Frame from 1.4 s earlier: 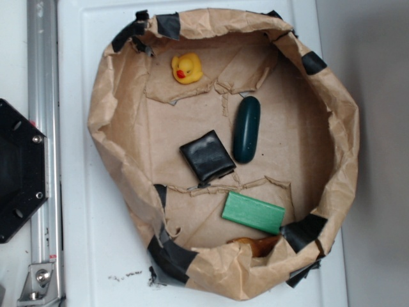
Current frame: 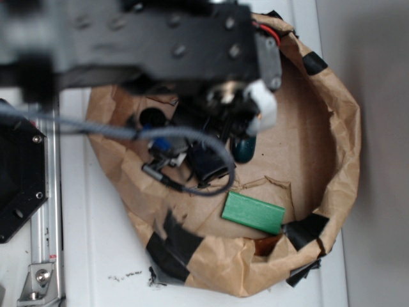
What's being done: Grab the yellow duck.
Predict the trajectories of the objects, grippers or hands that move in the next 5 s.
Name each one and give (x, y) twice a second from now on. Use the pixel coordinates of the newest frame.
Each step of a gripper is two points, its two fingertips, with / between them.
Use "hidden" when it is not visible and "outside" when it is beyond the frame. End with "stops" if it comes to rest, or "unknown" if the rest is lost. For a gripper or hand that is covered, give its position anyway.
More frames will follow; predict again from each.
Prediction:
black robot gripper: (184, 133)/(206, 82) (176, 109)/(195, 57) (169, 95)/(187, 42) (168, 100)/(188, 49) (171, 104)/(196, 54) (175, 94)/(197, 45) (176, 83)/(193, 35) (176, 82)/(193, 35) (173, 82)/(190, 44) (172, 74)/(183, 48) (172, 82)/(183, 55)

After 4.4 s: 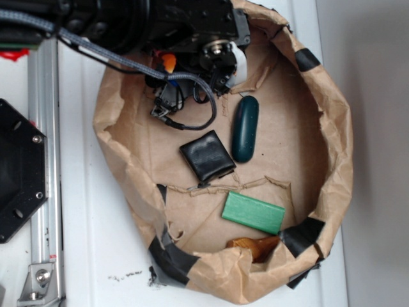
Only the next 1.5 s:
yellow rubber duck: (176, 61) (174, 64) (178, 84) (182, 104)
black robot gripper: (173, 74)/(184, 49) (171, 77)/(182, 51) (176, 100)/(187, 70) (182, 122)/(192, 88)

